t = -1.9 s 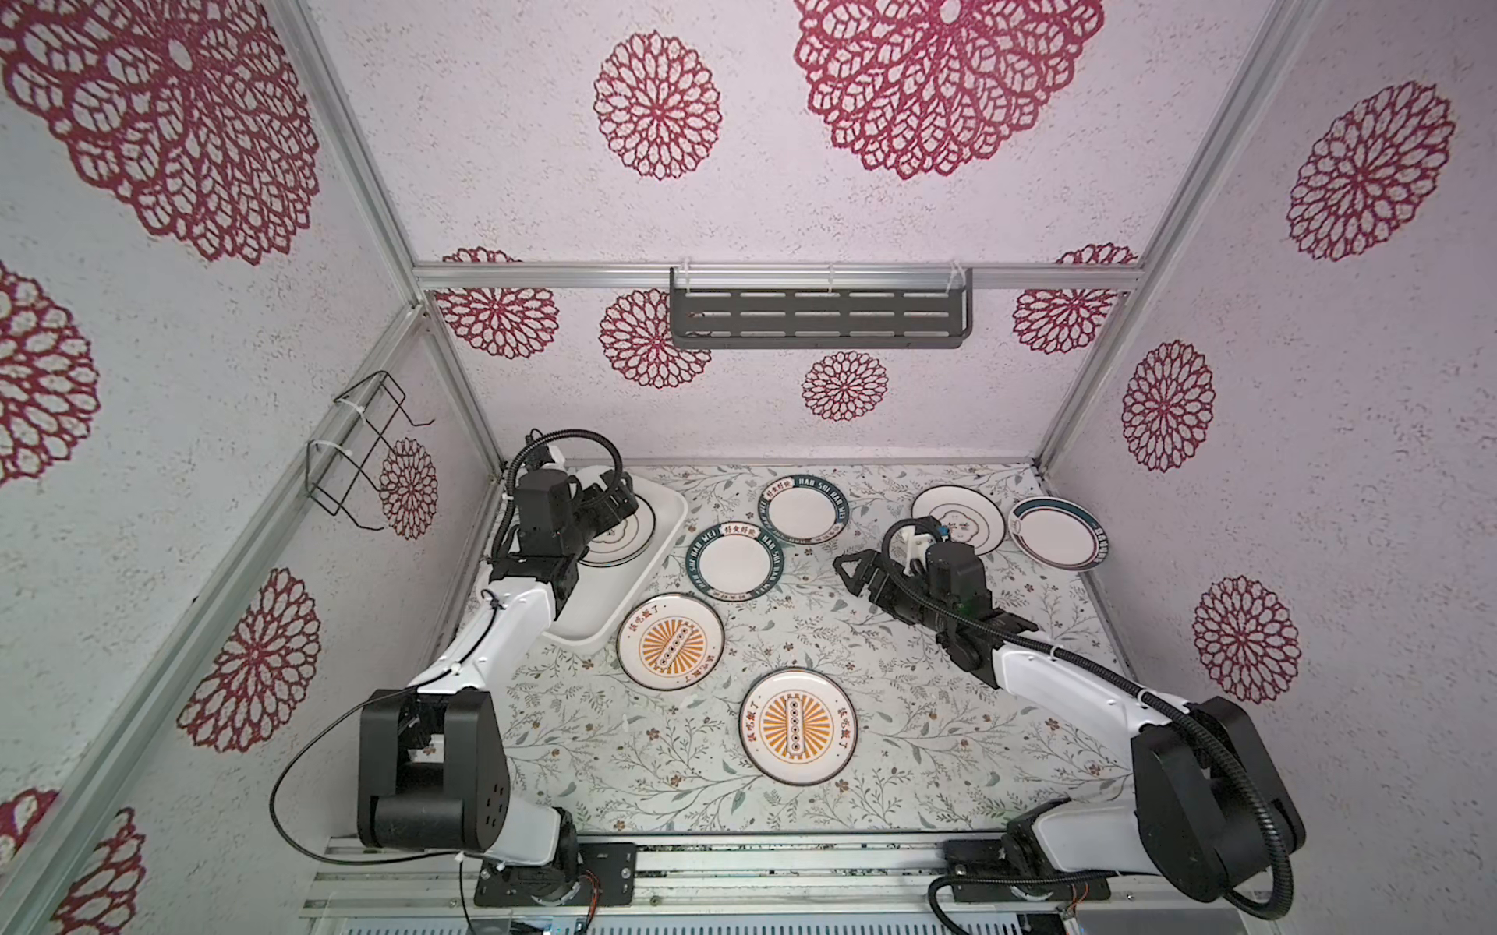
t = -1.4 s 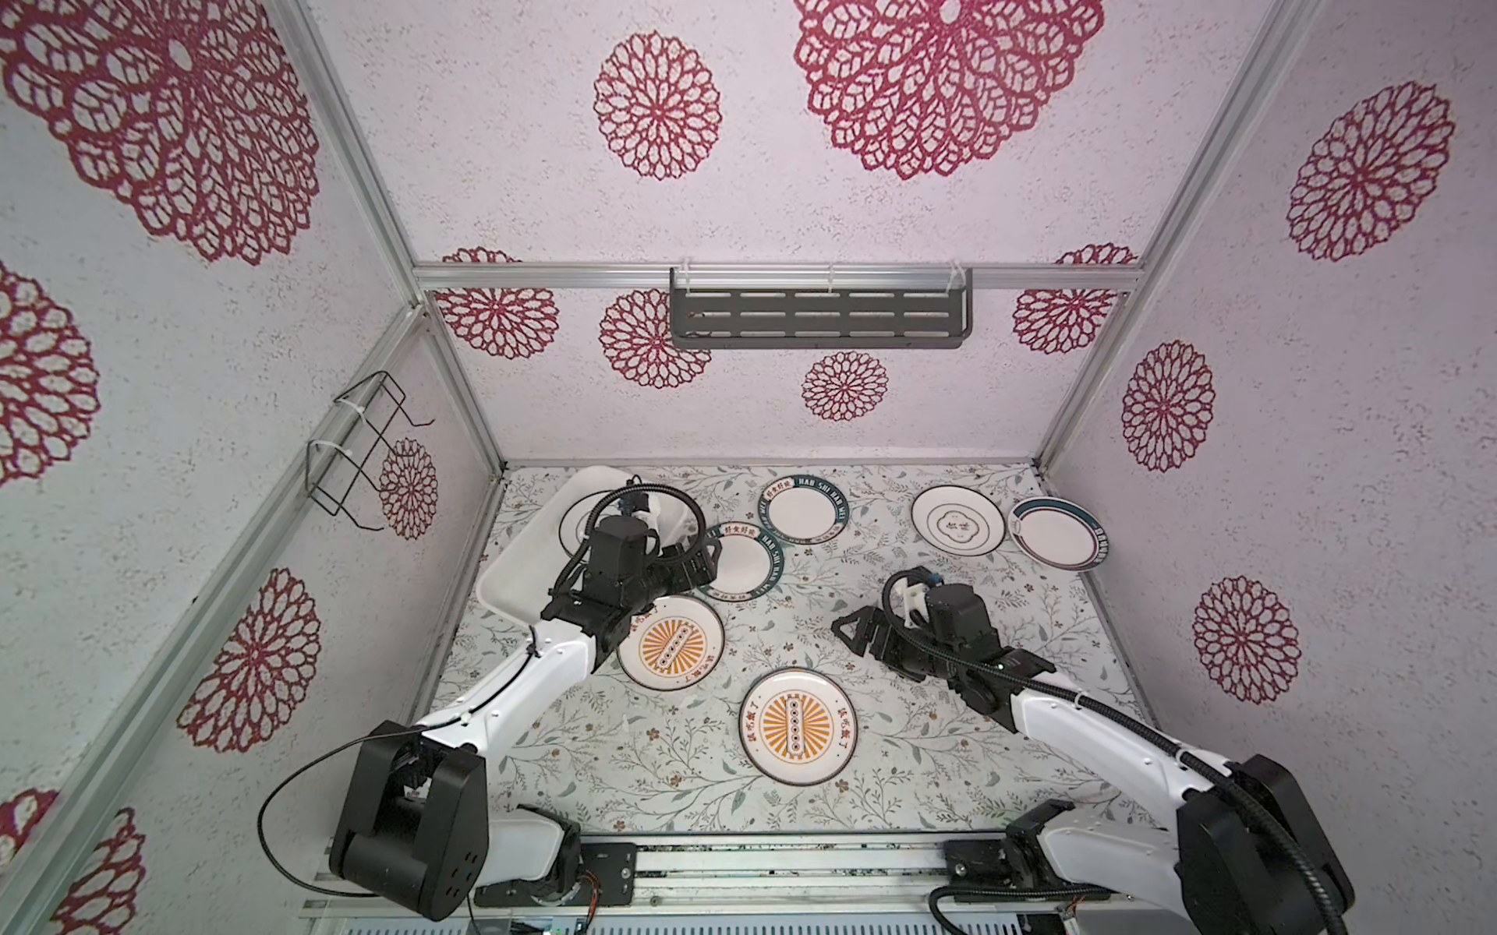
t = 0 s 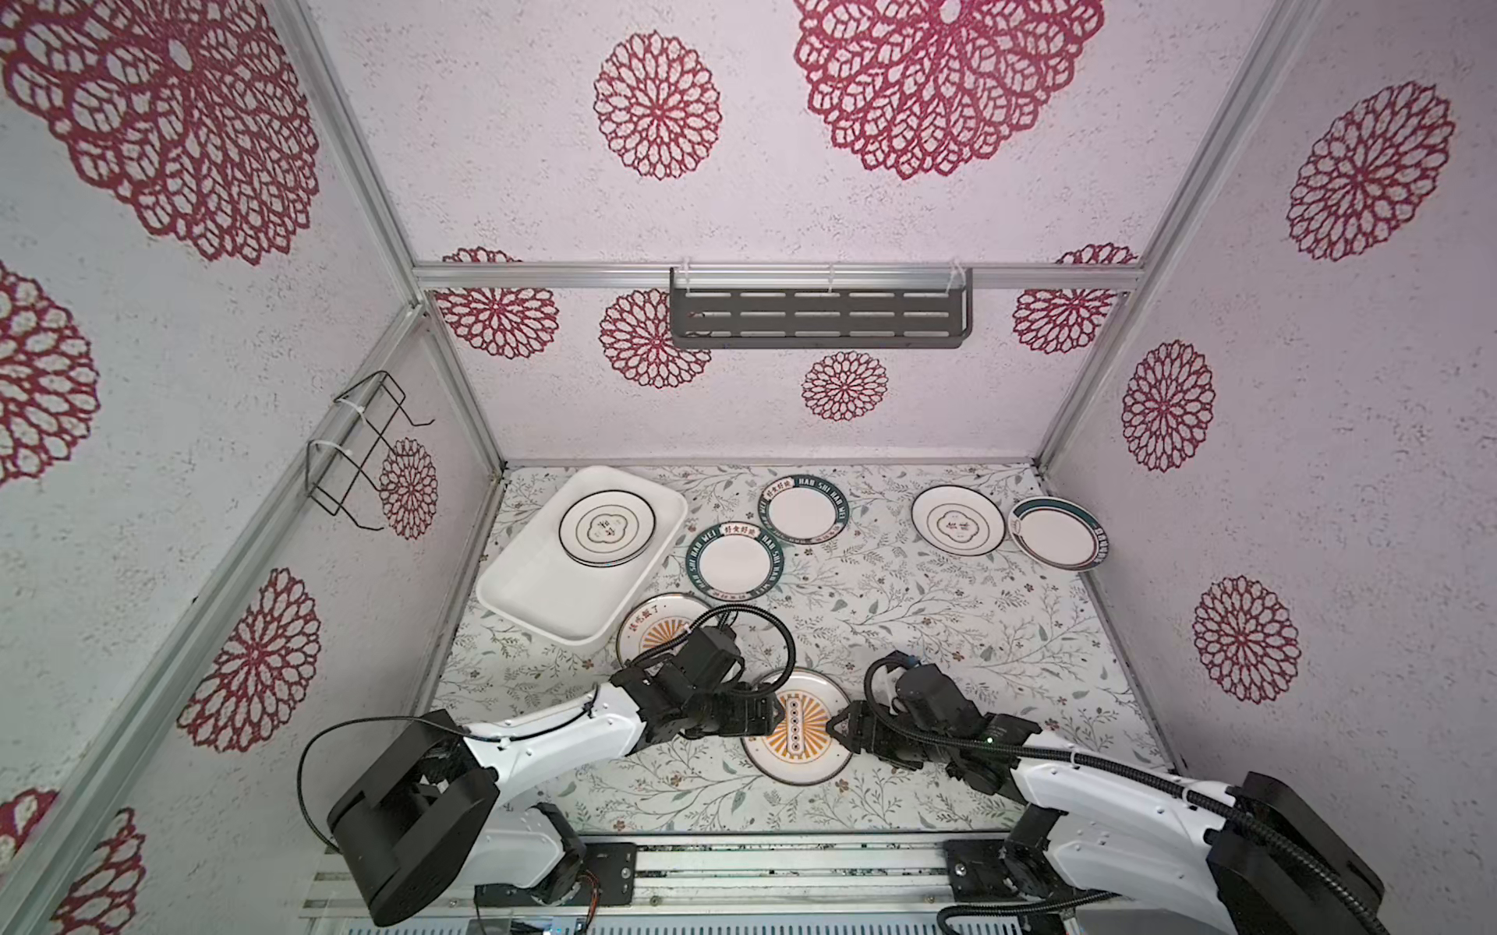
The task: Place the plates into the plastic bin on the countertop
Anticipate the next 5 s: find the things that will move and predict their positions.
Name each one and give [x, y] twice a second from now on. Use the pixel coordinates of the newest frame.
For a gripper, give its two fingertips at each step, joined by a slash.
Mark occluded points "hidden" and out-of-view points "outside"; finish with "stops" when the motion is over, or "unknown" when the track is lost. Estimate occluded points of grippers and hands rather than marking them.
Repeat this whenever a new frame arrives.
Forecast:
orange sunburst plate: [798, 725] [798, 724] [804, 717] [809, 711] [811, 634] [805, 584] [798, 575] [798, 566] [782, 554] [717, 538] [632, 533]
robot's left gripper: [733, 721]/[784, 717] [742, 722]/[791, 716] [737, 725]/[787, 718] [738, 697]/[791, 694] [718, 644]/[769, 635] [731, 574]/[766, 564] [749, 558]/[759, 555] [756, 553]/[758, 552] [746, 546]/[748, 545] [671, 530]/[674, 528] [577, 547]/[579, 544]
robot's right gripper: [827, 730]/[863, 743] [829, 734]/[849, 742] [839, 727]/[842, 728] [859, 721]/[861, 722] [867, 657]/[870, 658] [850, 588]/[853, 590] [848, 588]/[850, 590] [844, 571]/[861, 588] [840, 562]/[868, 587] [825, 544]/[851, 564] [745, 563]/[773, 566]

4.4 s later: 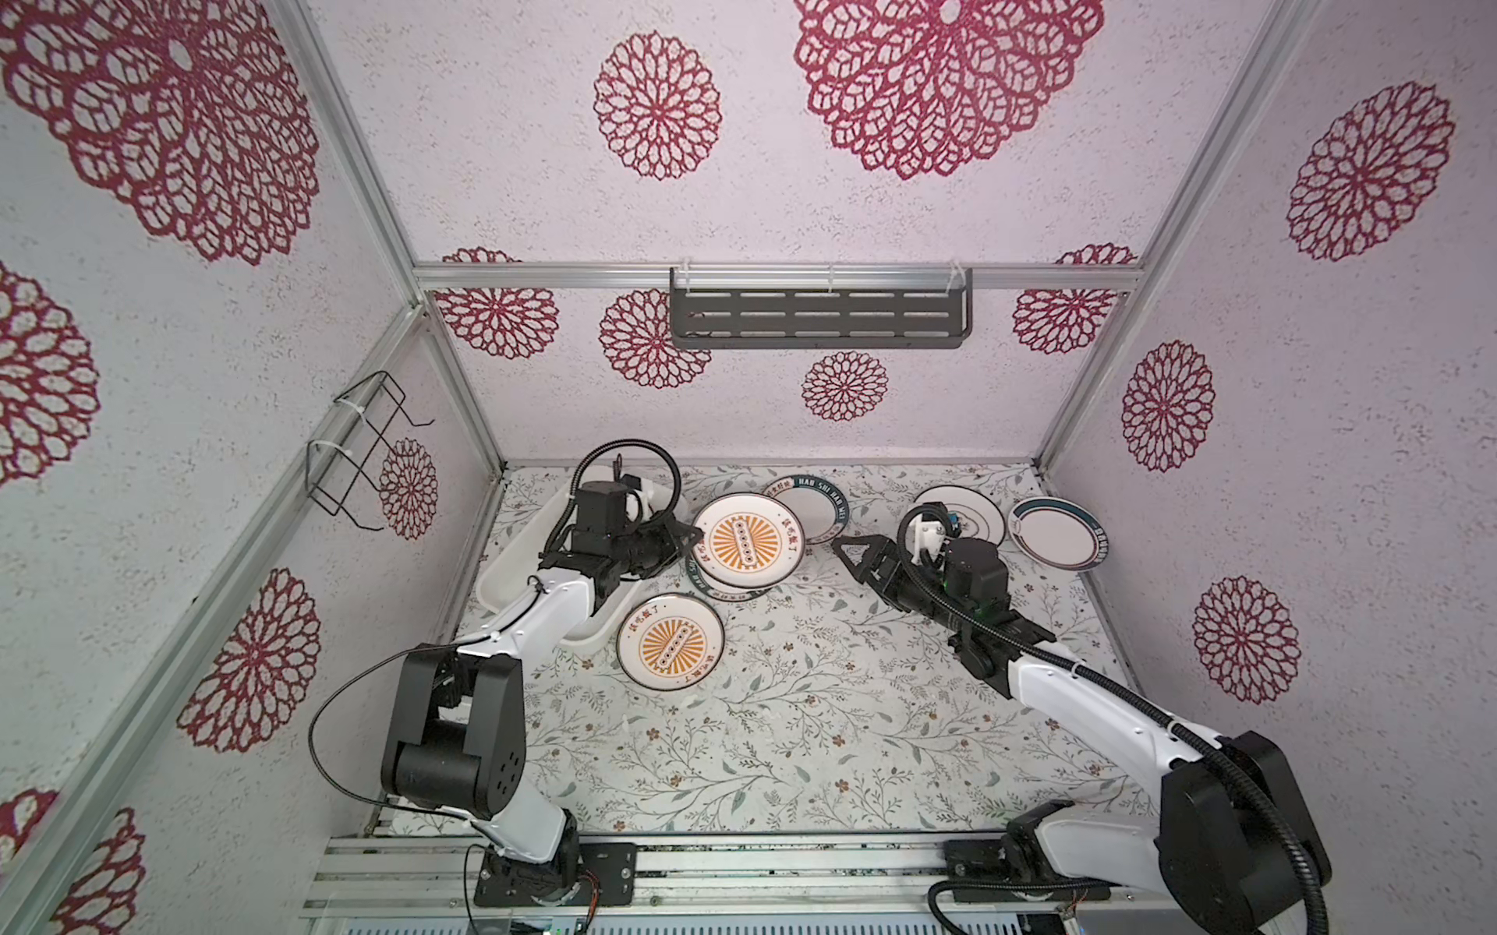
orange sunburst plate: [746, 540] [639, 533] [615, 531] stops
robot's left gripper: [699, 535]/[701, 533] [597, 543]/[598, 540] [566, 553]/[568, 550] [558, 538]/[559, 535] [567, 532]/[568, 529] [567, 534]/[571, 526] [563, 547]/[578, 521] [552, 535]/[579, 497] [545, 515]/[586, 477] [552, 556]/[599, 519] [600, 629]/[650, 595]
robot's right gripper: [833, 543]/[860, 565] [763, 559]/[789, 568] [734, 571]/[763, 570] [737, 575]/[769, 576] [743, 578]/[777, 579] [747, 579]/[782, 581] [749, 581]/[785, 583] [751, 579]/[788, 581] [760, 570]/[800, 575] [738, 597]/[776, 607] [710, 623]/[744, 634]

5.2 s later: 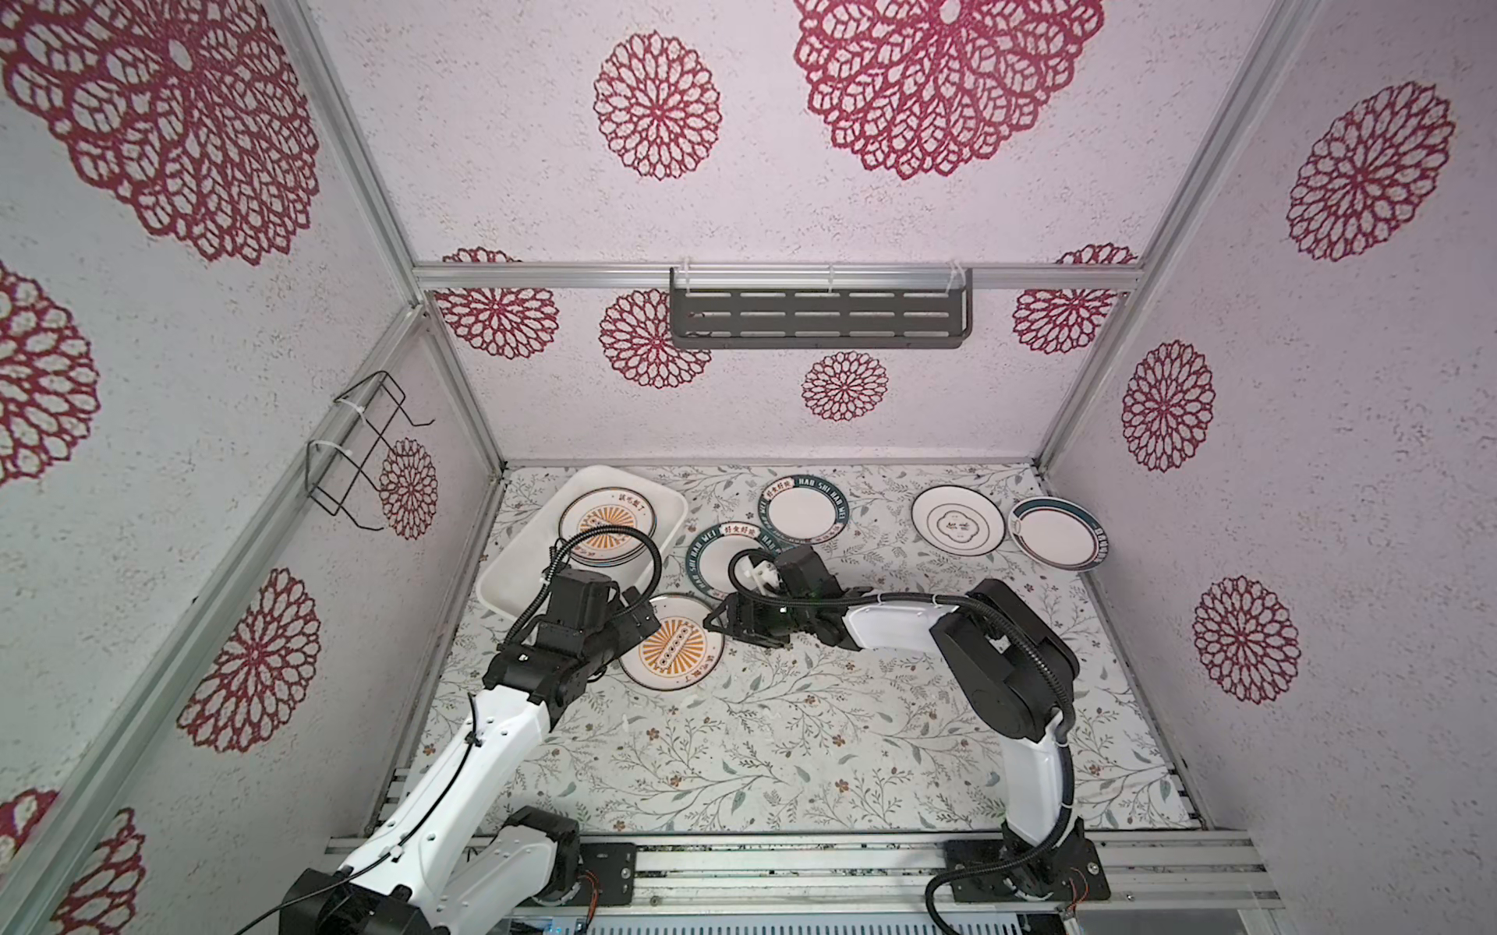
orange sunburst plate: [671, 640] [671, 640] [670, 641] [674, 638] [709, 613] [731, 596] [744, 583] [757, 571] [761, 566] [757, 561] [721, 542]
robot's left gripper: [601, 641]/[650, 606] [592, 640]/[642, 604] [585, 632]/[636, 597] [584, 615]/[635, 579] [587, 600]/[639, 566] [663, 592]/[703, 570] [705, 577]/[723, 564] [723, 568]/[726, 567] [721, 568]/[723, 566] [718, 566]/[720, 565] [687, 548]/[689, 546]
robot's right gripper: [705, 624]/[735, 633] [704, 626]/[726, 632] [715, 631]/[723, 633] [714, 627]/[716, 628] [739, 611]/[741, 612] [802, 578]/[803, 579] [815, 571]/[816, 573] [817, 572]/[818, 574] [817, 546]/[834, 568] [821, 546]/[844, 568] [823, 550]/[848, 571]

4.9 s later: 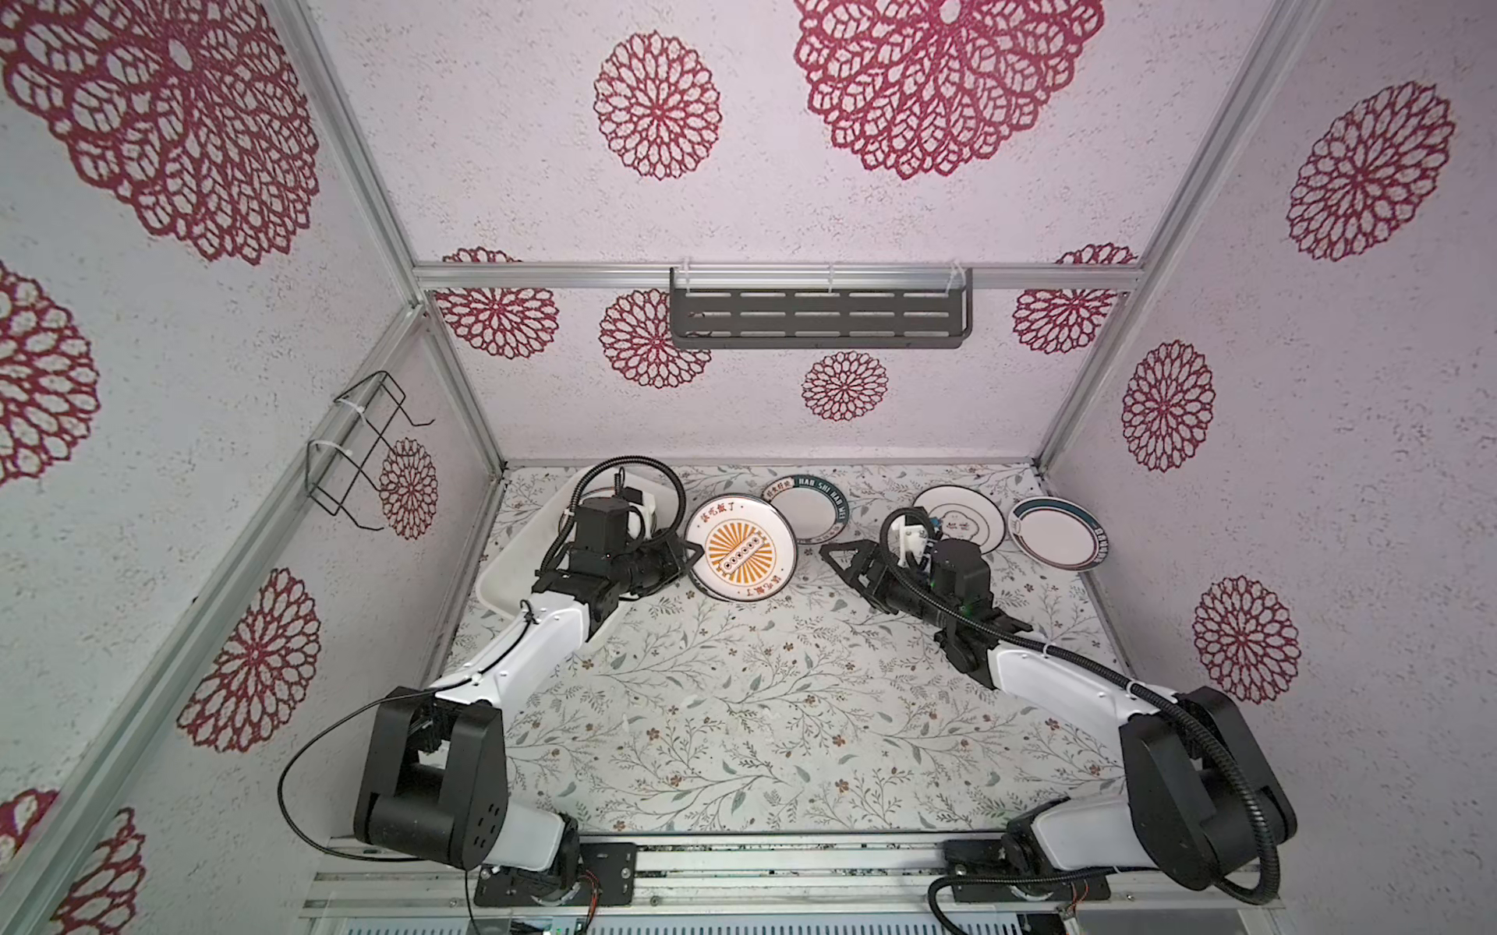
orange sunburst plate: [739, 547] [650, 521] [601, 528] stops
robot's left gripper: [699, 552]/[702, 550] [614, 537]/[617, 534] [569, 544]/[571, 541] [570, 538]/[572, 535] [573, 536]/[575, 532] [571, 538]/[581, 517] [567, 542]/[587, 511] [566, 559]/[593, 524] [568, 541]/[606, 506] [612, 522]/[659, 500] [646, 558]/[692, 544]
robot's right gripper: [822, 550]/[847, 571] [804, 554]/[830, 572] [768, 568]/[796, 580] [778, 572]/[810, 584] [781, 575]/[814, 588] [782, 575]/[815, 588] [786, 585]/[821, 597] [790, 586]/[826, 596] [794, 585]/[831, 597] [799, 571]/[840, 587] [769, 562]/[806, 578]

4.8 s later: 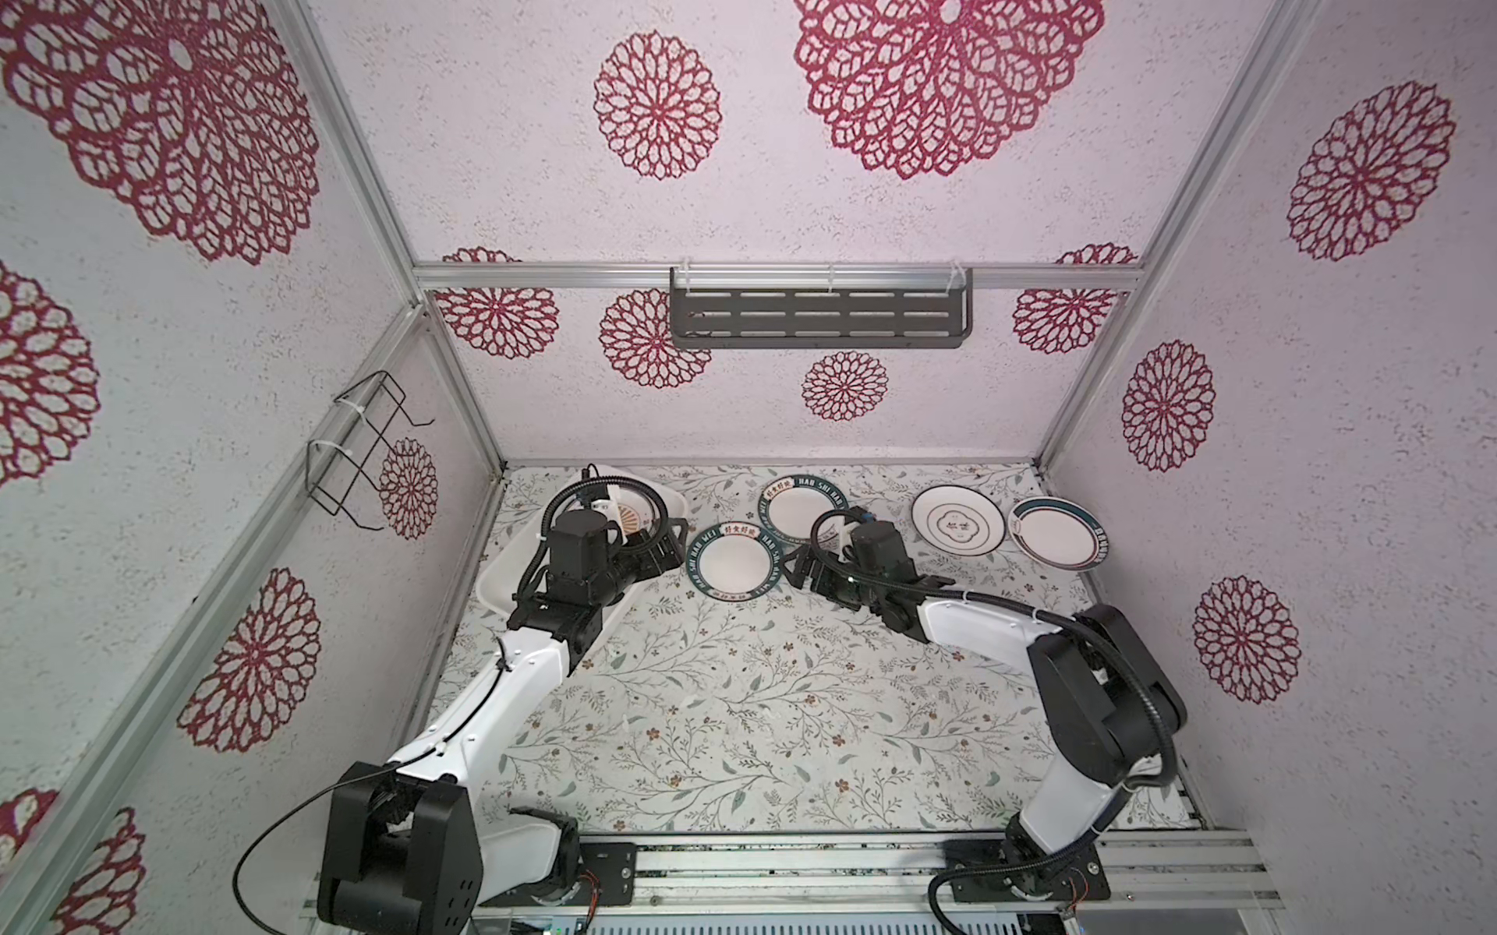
green-rimmed lettered plate: [734, 561] [734, 561] [734, 564] [734, 570] [734, 576] [752, 581] [787, 565] stops
robot's left gripper: [639, 540]/[686, 525] [647, 567]/[693, 551] [645, 566]/[690, 550] [643, 568]/[689, 551] [643, 567]/[689, 550] [678, 570]/[720, 554] [709, 582]/[744, 564] [740, 564]/[753, 555] stops
robot's right gripper: [779, 563]/[820, 581] [762, 561]/[794, 575] [761, 562]/[781, 571] [770, 567]/[772, 568] [774, 576]/[776, 577] [799, 580]/[801, 582] [840, 564]/[842, 565] [841, 568]/[843, 569] [840, 563]/[842, 564] [830, 550]/[852, 572] [839, 536]/[869, 560]

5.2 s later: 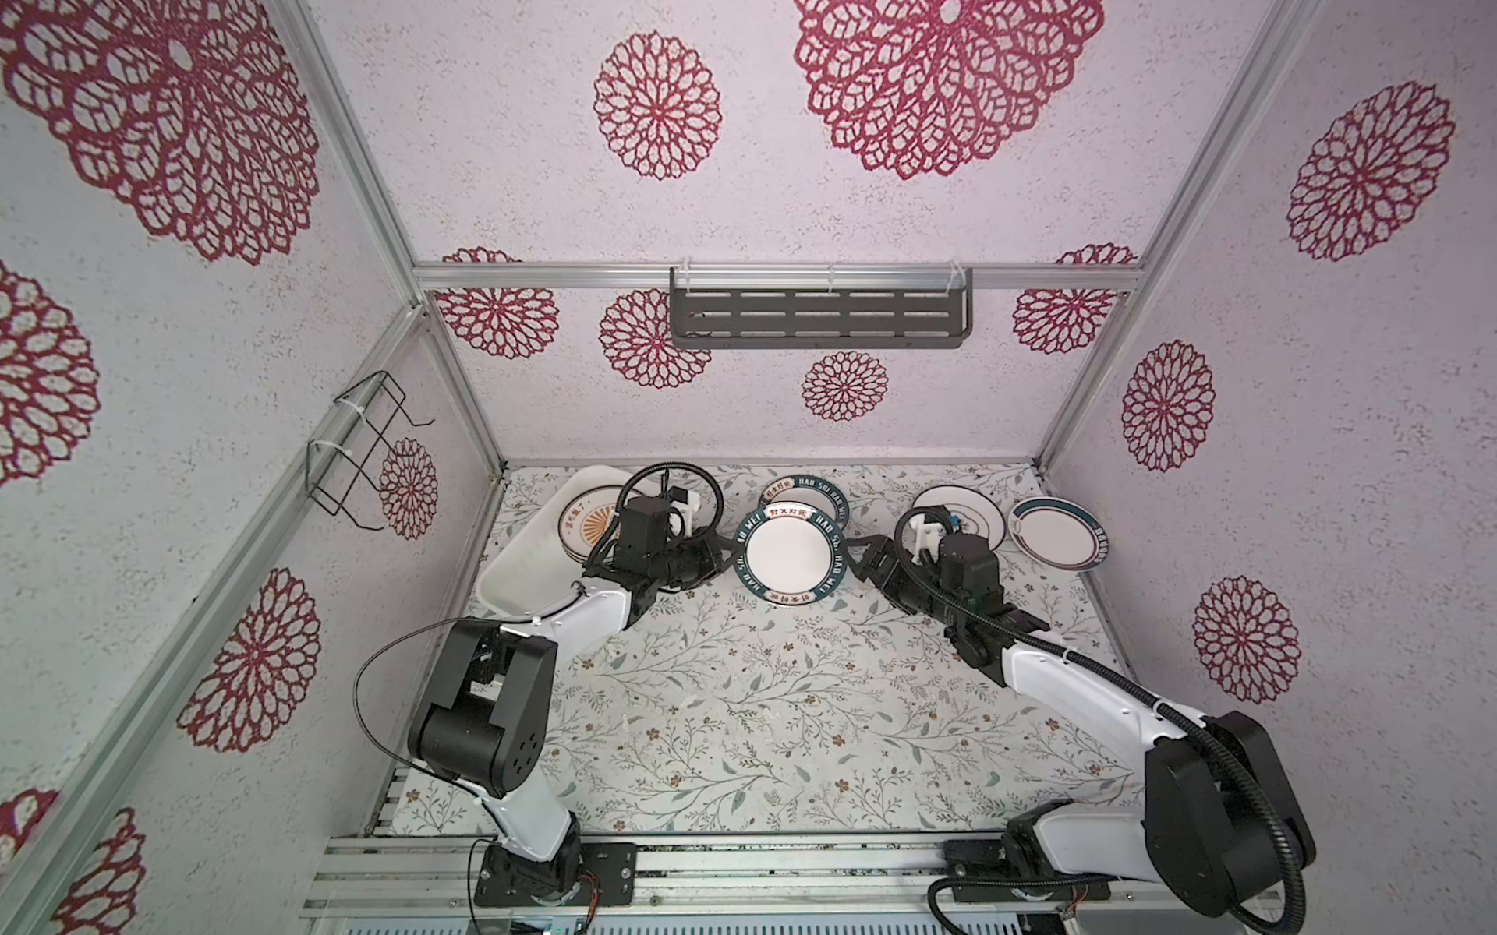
green-rimmed lettered plate: [788, 554] [786, 545] [753, 500] [688, 500] [663, 499] [641, 503] [606, 505] [601, 514] stops
robot's left gripper: [743, 550]/[745, 549] [738, 538]/[740, 537] [703, 494]/[706, 493] [642, 498]/[644, 496] [623, 498]/[625, 496] [602, 511]/[604, 509] [567, 517]/[569, 514] [566, 533]/[568, 530] [571, 544]/[584, 515] [552, 556]/[580, 512] [551, 539]/[588, 498]
robot's right gripper: [840, 545]/[872, 570] [853, 533]/[890, 557] [873, 498]/[917, 525] [885, 492]/[928, 526] [880, 480]/[923, 513] [860, 478]/[901, 510] [853, 482]/[892, 512] [863, 487]/[903, 517] [875, 499]/[915, 530] [900, 531]/[942, 562] [915, 562]/[957, 592]

